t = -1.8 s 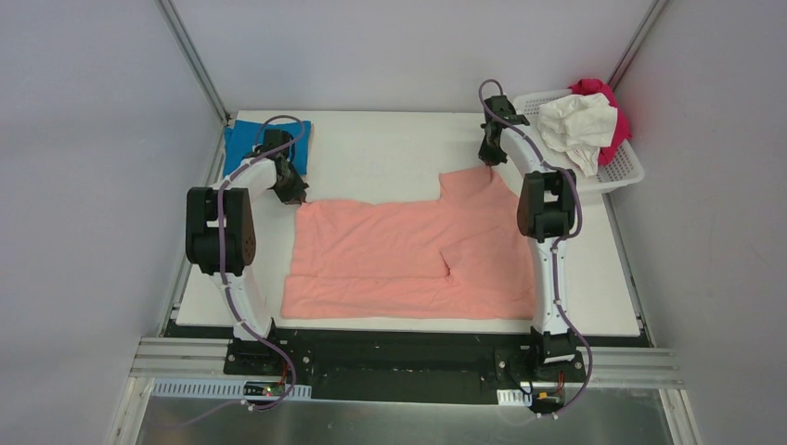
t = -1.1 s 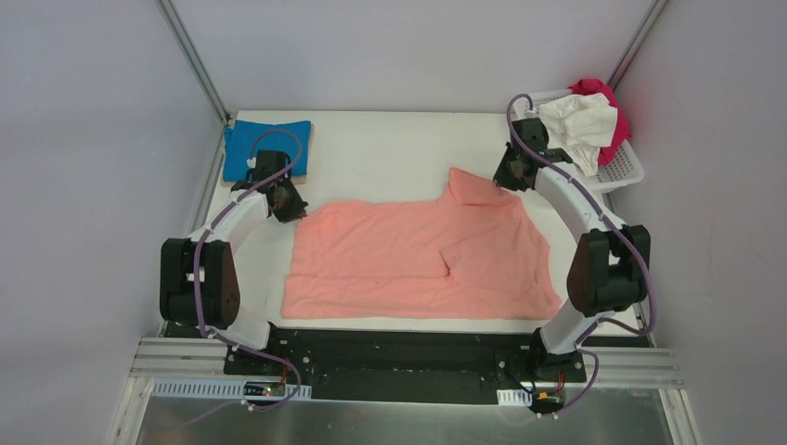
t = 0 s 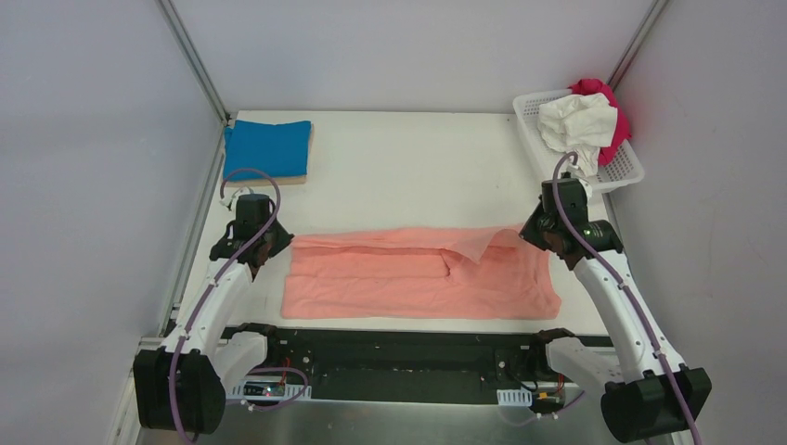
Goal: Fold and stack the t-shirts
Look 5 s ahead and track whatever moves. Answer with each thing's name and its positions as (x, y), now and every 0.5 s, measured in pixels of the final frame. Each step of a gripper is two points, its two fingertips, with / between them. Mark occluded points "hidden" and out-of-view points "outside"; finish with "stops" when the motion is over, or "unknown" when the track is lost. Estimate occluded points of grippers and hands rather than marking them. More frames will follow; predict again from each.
salmon pink t-shirt: (421, 274) (421, 275) (421, 277) (421, 277) (421, 277) (424, 268) (421, 238) (417, 217) (405, 209) stops
left gripper: (294, 236)/(291, 240) (294, 243)/(291, 246) (295, 248)/(289, 257) (304, 230)/(271, 263) (328, 235)/(294, 265) (340, 241)/(311, 265) (359, 252)/(328, 272) (405, 293)/(370, 301) (415, 292)/(381, 294) (368, 268)/(333, 279) (359, 288)/(332, 297)
right gripper: (519, 234)/(521, 237) (518, 247)/(521, 251) (516, 264)/(524, 271) (499, 265)/(526, 288) (481, 250)/(512, 275) (477, 230)/(506, 257) (462, 165)/(486, 190) (429, 119)/(443, 144) (398, 106)/(417, 126) (426, 95)/(455, 114) (420, 252)/(452, 265)

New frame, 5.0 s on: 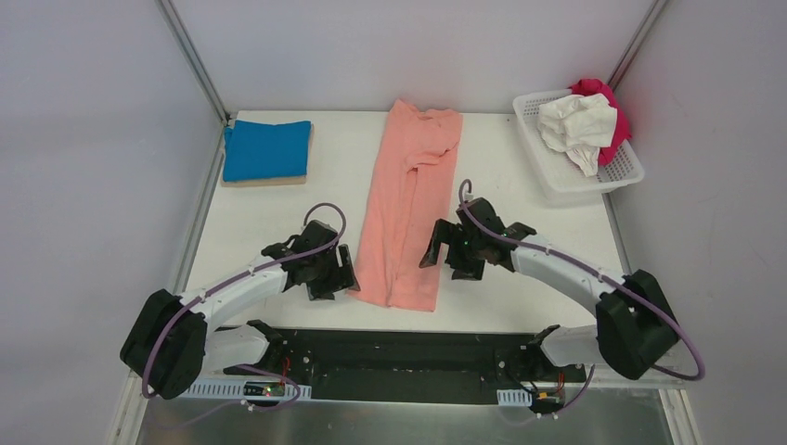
salmon pink t-shirt: (406, 208) (407, 209) (407, 217) (406, 224) (407, 206) (407, 195) (408, 190) stops
left gripper: (359, 290)/(332, 299) (353, 291)/(346, 296) (356, 305)/(353, 308) (365, 309)/(363, 312) (371, 255)/(368, 258) (374, 212)/(371, 215) (375, 194)/(373, 198) (375, 193)/(373, 197) (382, 189)/(357, 197) (376, 206)/(344, 216) (366, 233)/(334, 246)
right gripper: (419, 266)/(451, 278) (424, 294)/(442, 303) (427, 312)/(433, 315) (433, 314)/(436, 316) (432, 266)/(436, 269) (435, 227)/(438, 230) (436, 209)/(440, 211) (438, 207)/(441, 209) (433, 189)/(449, 205) (421, 198)/(445, 217) (394, 198)/(420, 213)

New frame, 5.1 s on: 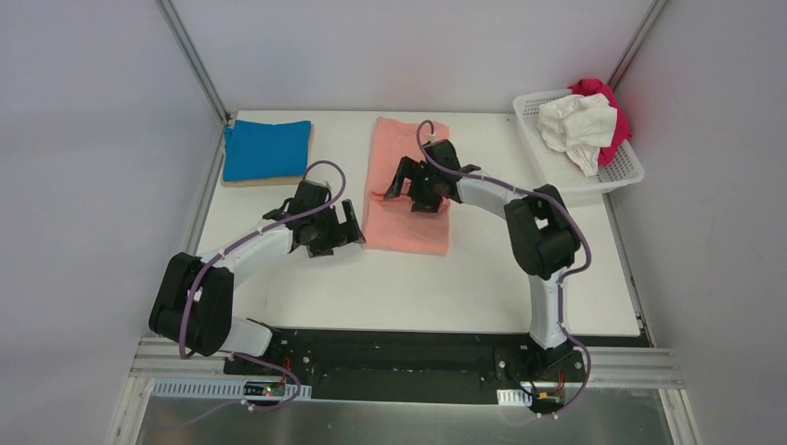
salmon pink t-shirt: (408, 187) (408, 180) (407, 178) (407, 178) (408, 182) (402, 215) (404, 230) (405, 228) (405, 221) stops
left gripper: (364, 241)/(332, 254) (364, 238)/(332, 252) (370, 225)/(349, 235) (370, 231)/(365, 234) (369, 235)/(366, 237) (356, 250)/(352, 253) (353, 239)/(350, 243) (360, 204)/(358, 208) (369, 178)/(364, 183) (379, 161)/(351, 176) (402, 164)/(374, 176)
right gripper: (385, 197)/(412, 210) (401, 158)/(428, 170) (436, 217)/(462, 235) (435, 227)/(449, 242) (438, 243)/(442, 247) (438, 267)/(441, 270) (446, 261)/(449, 265) (450, 227)/(454, 230) (452, 205)/(457, 210) (456, 188)/(462, 202) (444, 184)/(457, 203)

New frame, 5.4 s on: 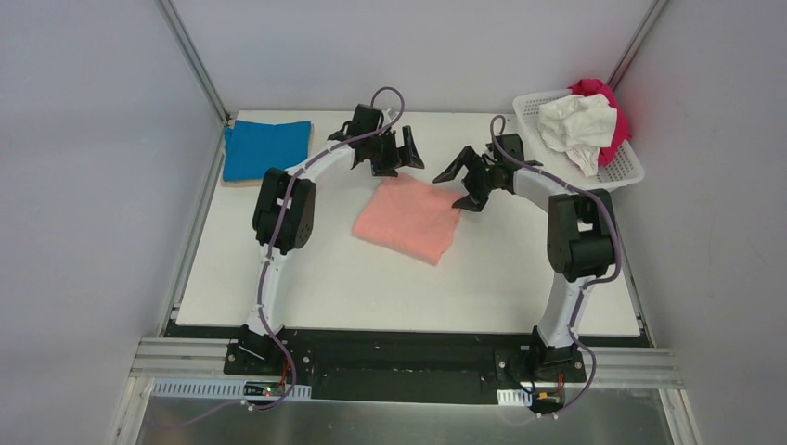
salmon pink t-shirt: (409, 218) (415, 217) (415, 215) (415, 216) (416, 216) (416, 217) (417, 217) (415, 215) (381, 189) (319, 142) (298, 112)
left gripper: (423, 167)/(396, 176) (414, 172)/(386, 182) (401, 168)/(369, 177) (407, 211)/(375, 217) (400, 224)/(368, 231) (386, 214)/(353, 224) (384, 207)/(356, 216) (390, 204)/(373, 209) (362, 169)/(357, 170) (311, 99)/(307, 99) (292, 69)/(289, 69)
right gripper: (433, 181)/(453, 205) (435, 173)/(453, 197) (443, 168)/(465, 191) (429, 204)/(451, 227) (434, 216)/(453, 241) (458, 205)/(480, 228) (479, 203)/(505, 227) (496, 212)/(522, 238) (503, 215)/(530, 241) stops

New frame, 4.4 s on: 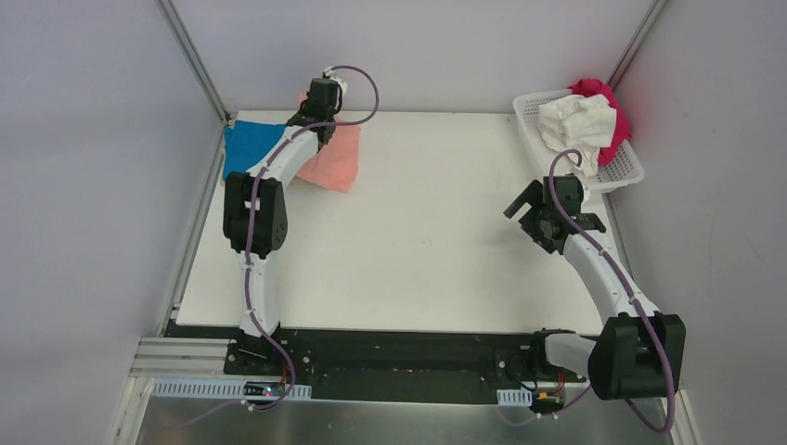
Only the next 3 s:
salmon pink t-shirt: (322, 146) (299, 113) (289, 102) (278, 112) (266, 132) stops
left gripper: (314, 103)/(310, 103) (294, 72)/(290, 72) (282, 54)/(278, 54) (258, 66)/(254, 66) (246, 90)/(243, 90) (265, 112)/(222, 111) (277, 111)/(228, 118)

